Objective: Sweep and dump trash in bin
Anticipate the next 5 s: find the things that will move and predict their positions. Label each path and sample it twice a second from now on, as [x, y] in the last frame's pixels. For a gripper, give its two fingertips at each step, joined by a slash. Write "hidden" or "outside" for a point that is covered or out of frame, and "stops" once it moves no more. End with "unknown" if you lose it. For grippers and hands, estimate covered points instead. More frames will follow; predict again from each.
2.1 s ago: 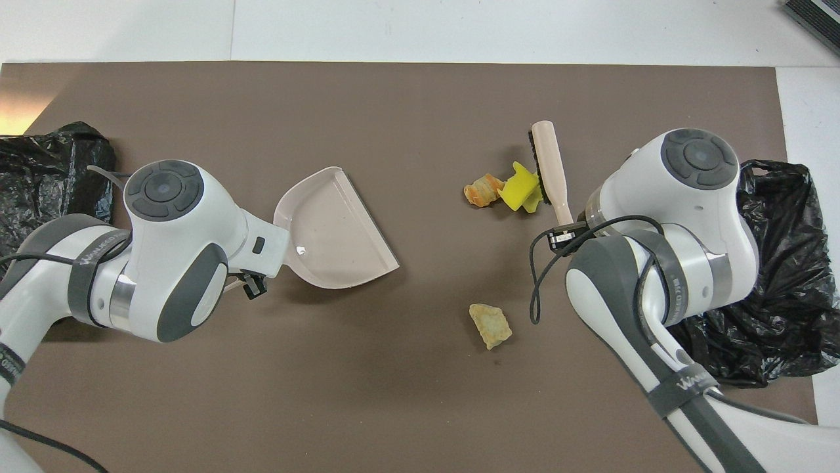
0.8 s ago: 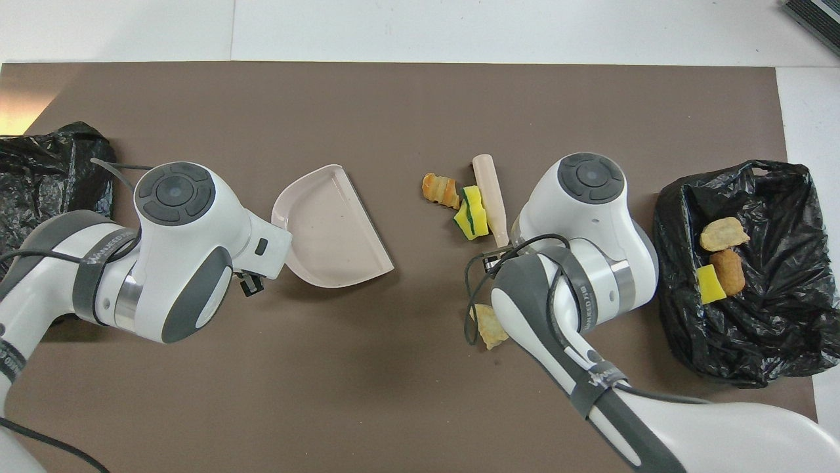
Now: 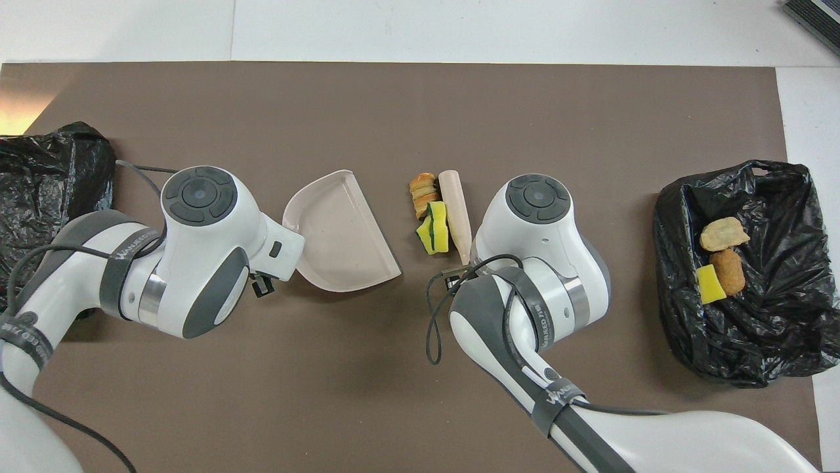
beige dustpan: [332, 238] [333, 238] [332, 239] [335, 232] [337, 212] [330, 223] [320, 247] [325, 265] [336, 283] [346, 297] [337, 285]
beige hand brush: [462, 240] [456, 243] [390, 282] [376, 290] [391, 295] [435, 295] [505, 315] [528, 332] [489, 339] [444, 346] [404, 343]
orange striped croissant piece: [424, 193] [420, 194] [344, 221] [337, 217] [341, 199] [337, 210] [328, 235] [334, 252] [343, 269] [353, 282] [350, 270]
yellow and green sponge scrap: [433, 229] [427, 231] [354, 265] [335, 266] [344, 249] [344, 253] [328, 280] [333, 299] [346, 316] [356, 328] [337, 306]
pale bread piece: hidden hidden [490, 325] [490, 325] [490, 325] hidden [490, 325] [481, 324] [453, 321] [415, 320] [369, 314]
robot's left gripper: [262, 272]/[255, 257] [264, 271]/[257, 256] [263, 270]/[257, 254] [266, 261]/[260, 246] [269, 240]/[263, 224] [267, 248]/[262, 232] [231, 263]/[230, 245] [252, 286]/[251, 268] [274, 319]/[271, 301] [275, 318]/[272, 301] [273, 303]/[270, 287]
robot's right gripper: [483, 293]/[470, 296] [479, 296]/[466, 299] [419, 339]/[406, 345] [409, 351]/[396, 358] [429, 368]/[415, 375] [457, 357]/[442, 362] [535, 378]/[521, 381] [564, 398]/[550, 400] [553, 410]/[539, 412] [460, 408]/[446, 410] [415, 407]/[401, 410]

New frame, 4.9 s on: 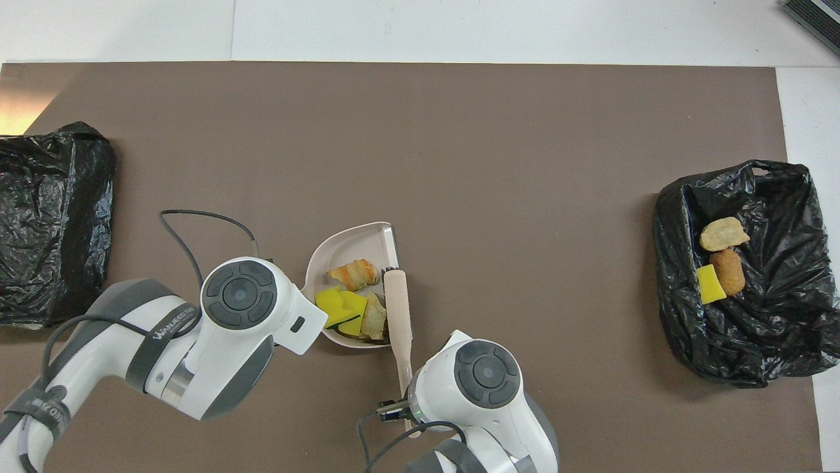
beige dustpan: [341, 289] [325, 274] [293, 250] [255, 227] [136, 228] [35, 233] [2, 232] hidden hidden hidden [3, 196]
beige hand brush: [402, 344] [411, 341] [430, 349] [446, 361] [416, 396] [391, 415] [381, 417] [377, 417] [372, 417] stops
orange striped croissant piece: [354, 273] [335, 260] [305, 235] [268, 211] [156, 212] hidden hidden [10, 212] [9, 212] [8, 213] hidden
yellow and green sponge scrap: [343, 310] [320, 294] [286, 273] [245, 253] [126, 252] hidden hidden hidden hidden hidden [37, 198]
pale bread piece: [373, 317] [357, 304] [327, 282] [290, 261] [174, 265] [52, 267] hidden [5, 260] stops
robot's left gripper: [277, 310]/[274, 293] [255, 291]/[253, 274] [227, 266]/[225, 248] [167, 247]/[166, 228] [47, 240]/[48, 220] outside outside outside outside outside outside
robot's right gripper: [418, 408]/[405, 411] [424, 409]/[410, 412] [458, 411]/[443, 413] [464, 430]/[449, 432] outside outside outside outside outside [408, 442]/[381, 441] [534, 392]/[485, 384]

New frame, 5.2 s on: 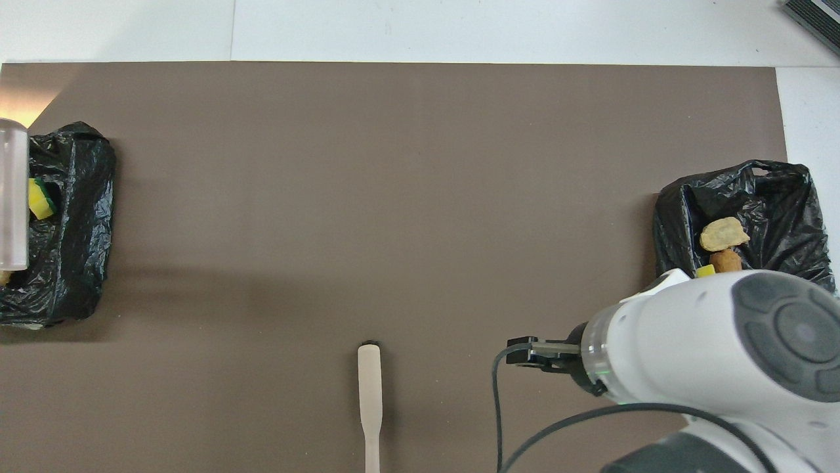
beige dustpan: [3, 196] [84, 201] [192, 193] [262, 169] [288, 150] [331, 163] [355, 170] [362, 185] [358, 189] stops
robot's left gripper: outside outside [100, 212]/[99, 189] [180, 222]/[168, 204] [246, 225]/[226, 215] [320, 230]/[301, 227] [355, 234]/[338, 233] [364, 251]/[348, 250] [361, 243]/[314, 246] [310, 203]/[256, 214] [230, 185]/[172, 191]
robot's right gripper: [585, 369]/[519, 359] [673, 298]/[597, 292] [688, 270]/[611, 270] [709, 264]/[633, 265] [712, 261]/[636, 263] [740, 253]/[663, 253] [756, 243]/[681, 244] [755, 258]/[680, 259] [756, 269]/[681, 269] [765, 269]/[691, 268] [767, 266]/[693, 265]

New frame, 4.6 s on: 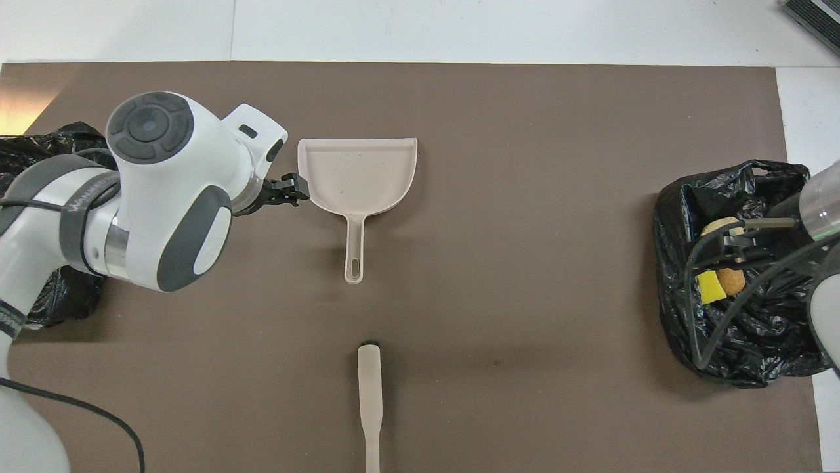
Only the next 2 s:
robot's left gripper: [293, 197]/[238, 207] [198, 184]/[138, 188] [121, 191]/[54, 191] [121, 210]/[50, 208] [116, 220]/[45, 220]
robot's right gripper: [766, 269]/[692, 268] [769, 266]/[694, 264] [781, 245]/[707, 241] [780, 244]/[706, 239] [789, 241]/[715, 235]

